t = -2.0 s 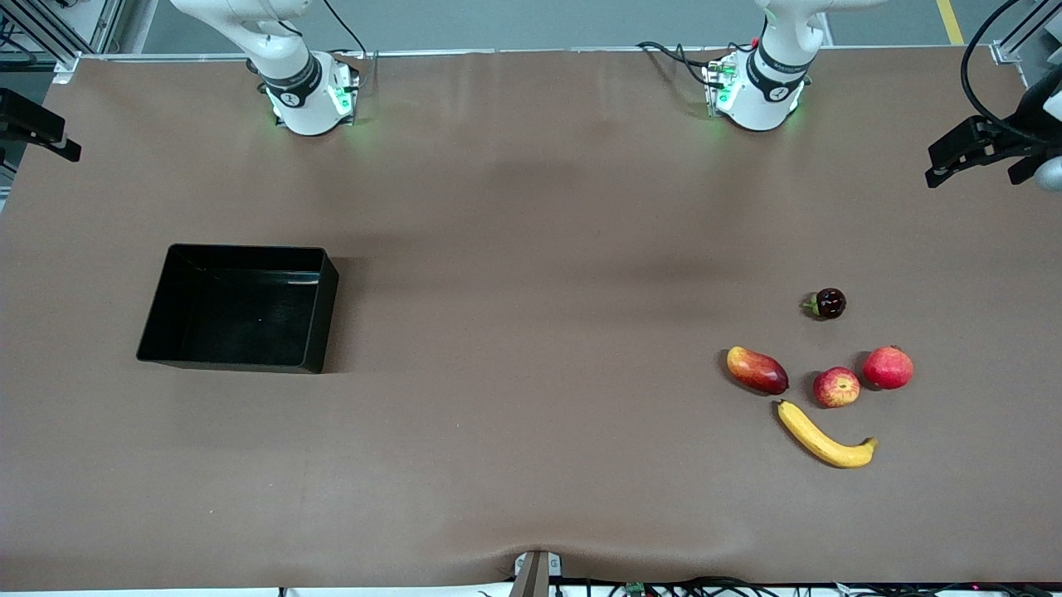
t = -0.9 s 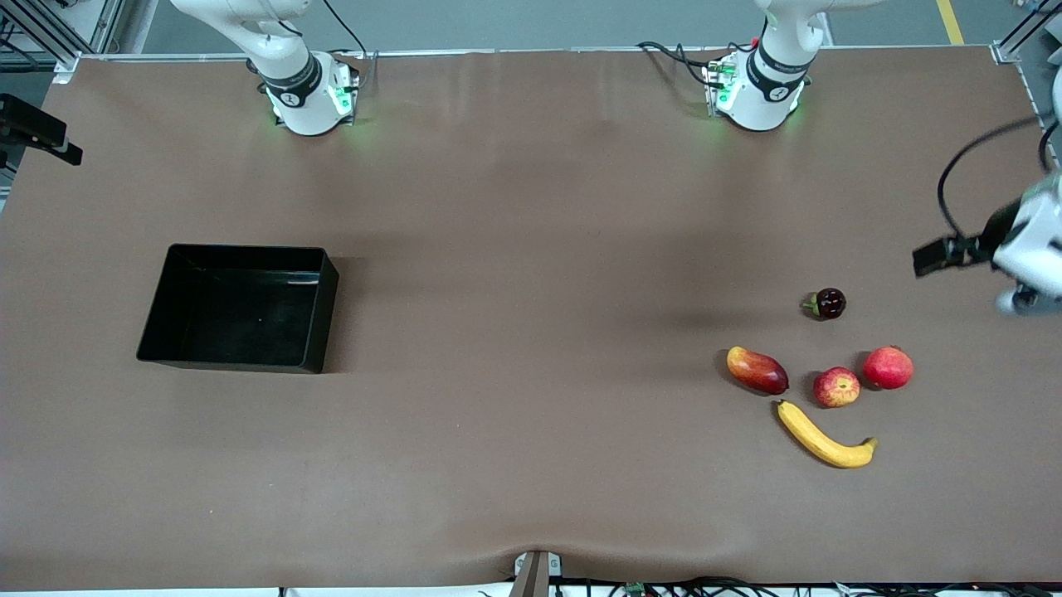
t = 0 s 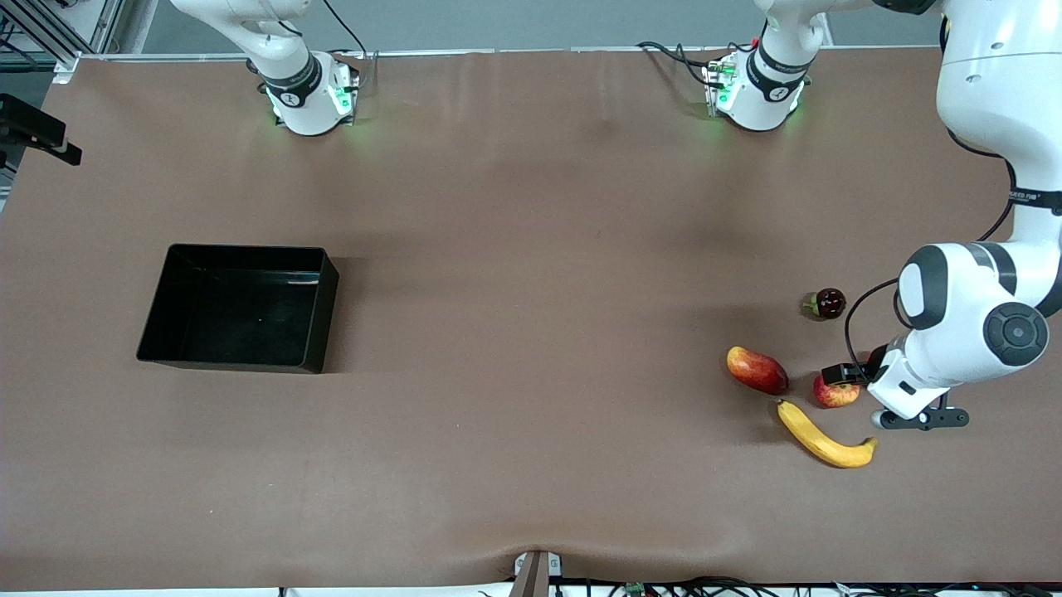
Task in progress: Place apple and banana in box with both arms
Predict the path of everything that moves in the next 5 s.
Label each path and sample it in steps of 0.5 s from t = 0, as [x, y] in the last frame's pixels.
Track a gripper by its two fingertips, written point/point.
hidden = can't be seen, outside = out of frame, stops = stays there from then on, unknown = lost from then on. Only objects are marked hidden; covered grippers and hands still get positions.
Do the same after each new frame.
red-yellow apple: [836, 388] [836, 388] [836, 388] [835, 384] [805, 367] [744, 346] [728, 343] [736, 344] [745, 345] [753, 345] [761, 345]
robot's left gripper: [829, 381]/[878, 379] [819, 386]/[866, 384] [817, 391]/[858, 388] [819, 391]/[854, 390] [794, 365]/[833, 366] [720, 348]/[758, 345] [706, 346]/[744, 341] [716, 351]/[754, 346] [732, 350]/[770, 344] [741, 352]/[779, 345] [740, 351]/[779, 344]
robot's right gripper: [6, 160]/[76, 158] [6, 160]/[76, 158] [6, 161]/[76, 159] [21, 191]/[86, 192] [34, 218]/[94, 223] [49, 229]/[103, 234] [84, 272]/[133, 278] [96, 294]/[141, 298] [120, 306]/[158, 310] [150, 309]/[157, 310] [154, 308]/[157, 309]

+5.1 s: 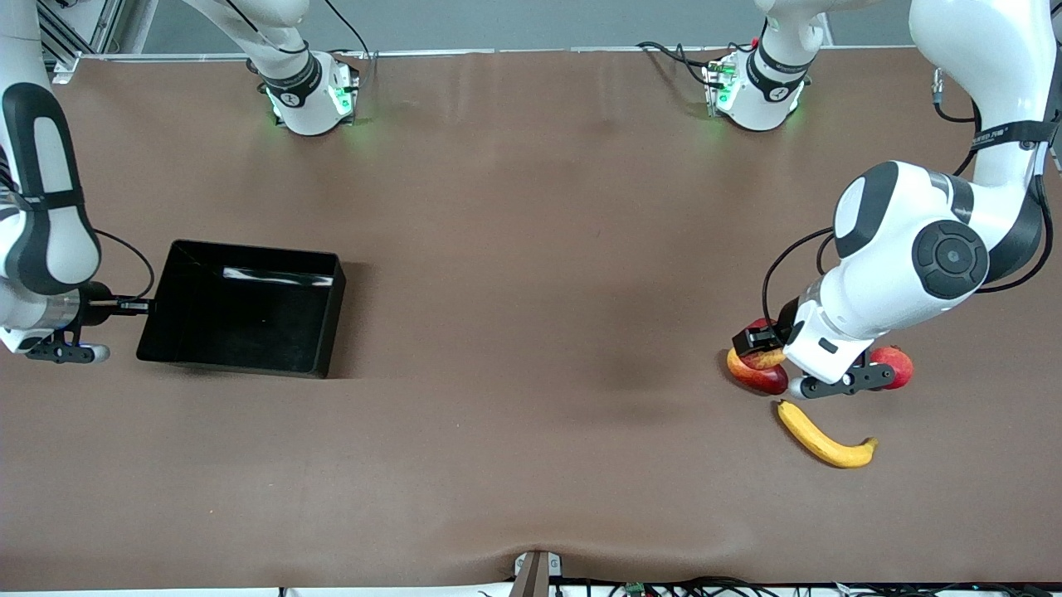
black box: [242, 308] [310, 309] [410, 302] [498, 291] [545, 287] stops
red-yellow apple: [762, 345] [759, 339] [764, 334] [768, 329] [767, 322] [760, 320] [739, 313] [695, 297] [651, 281] [621, 270] hidden
robot's left gripper: [740, 351]/[779, 344] [739, 344]/[778, 338] [746, 342]/[786, 335] [747, 337]/[787, 330] [747, 330]/[787, 323] [737, 326]/[777, 320] [728, 323]/[768, 316] [673, 303]/[712, 295] [639, 300]/[676, 291] [589, 282]/[623, 271] [578, 268]/[610, 259]
robot's right gripper: [155, 307]/[157, 307] [213, 312]/[215, 312] [325, 306]/[327, 306] [424, 307]/[427, 306] [464, 300]/[467, 300] [450, 306]/[473, 304] [349, 296]/[394, 294] [179, 296]/[224, 301] [20, 242]/[73, 257] outside/[64, 193] [25, 158]/[95, 167]

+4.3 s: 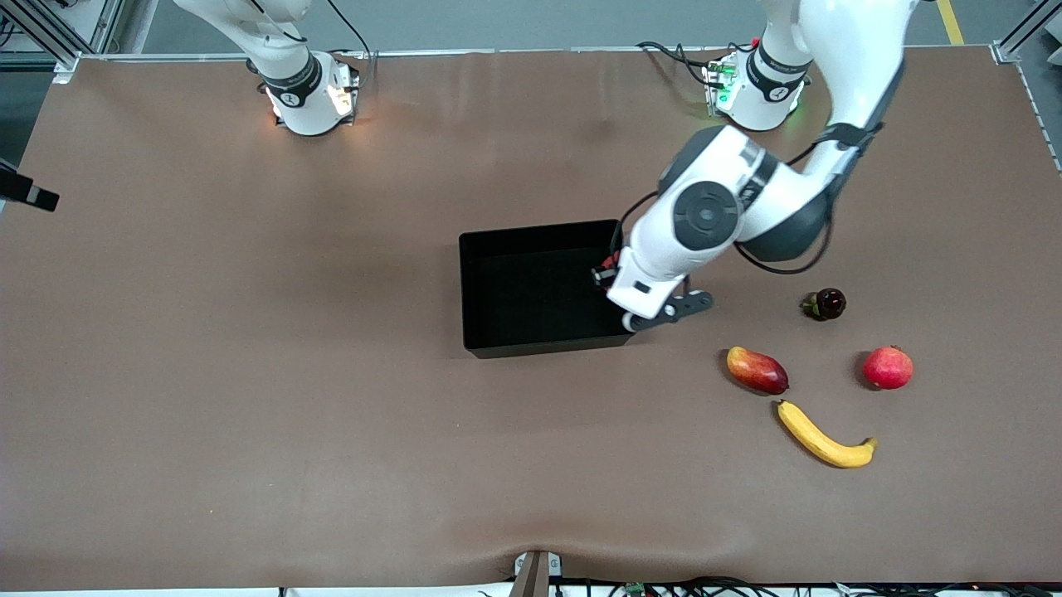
red-yellow apple: [621, 270] hidden hidden hidden hidden hidden hidden hidden hidden [579, 265] [579, 265]
robot's left gripper: [601, 282]/[637, 270] [574, 270]/[606, 260] [580, 270]/[612, 261] [574, 272]/[606, 263] [567, 274]/[598, 266] [564, 275]/[595, 267] [563, 273]/[593, 266] [562, 273]/[594, 265] [576, 265]/[624, 248] [721, 342]/[771, 320] [777, 405]/[817, 380]
robot's right gripper: outside/[54, 201] [31, 161]/[101, 171] [6, 163]/[81, 165] [7, 164]/[82, 166] stops

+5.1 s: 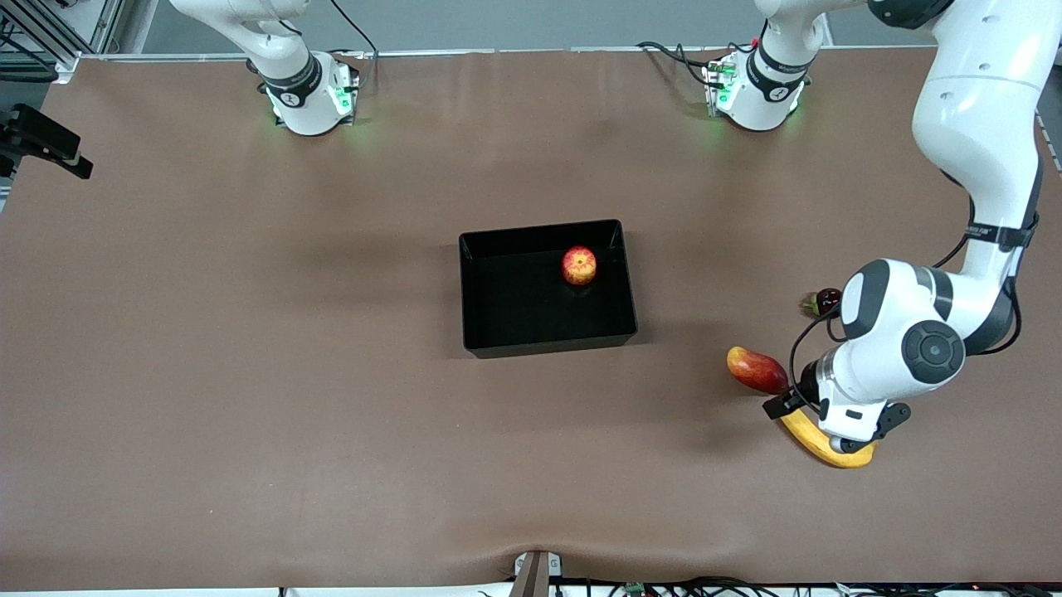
yellow banana: [821, 439] [821, 439] [823, 439] [762, 411] [700, 381] [598, 330] [534, 306] [518, 305] stops
robot's left gripper: [771, 407]/[810, 383] [801, 434]/[838, 415] [797, 438]/[817, 428] [806, 437]/[823, 432] [700, 369]/[722, 368] [552, 293]/[572, 290] [508, 285]/[527, 284] [493, 289]/[511, 287] [495, 295]/[512, 294] [488, 296]/[518, 294] [524, 310]/[578, 297]

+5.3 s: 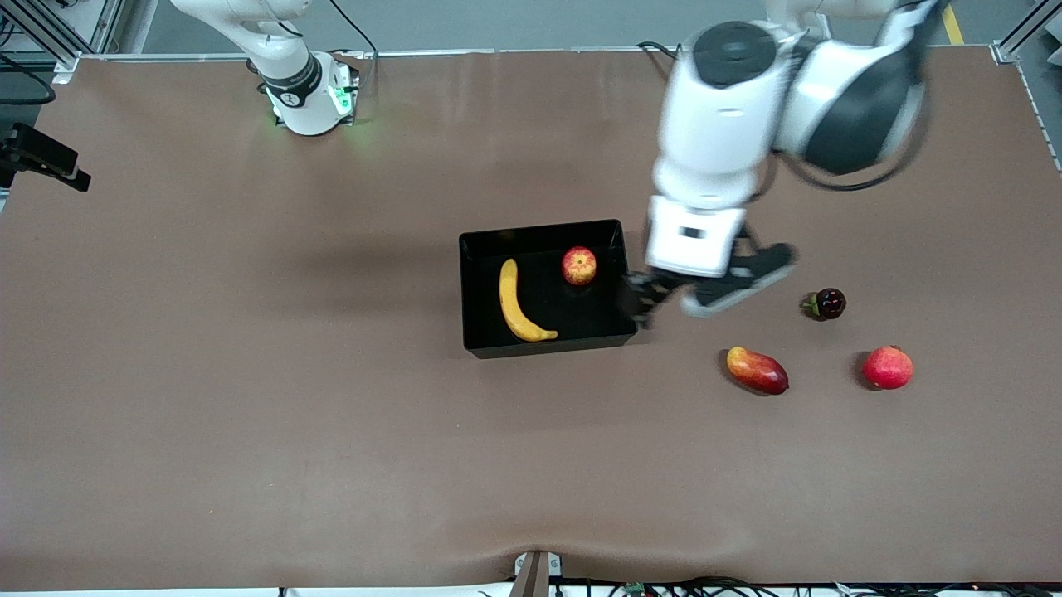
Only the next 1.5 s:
robot's left gripper: [640, 324]/[695, 297] [805, 285]/[867, 259] [917, 212]/[987, 201] [906, 159]/[976, 150]

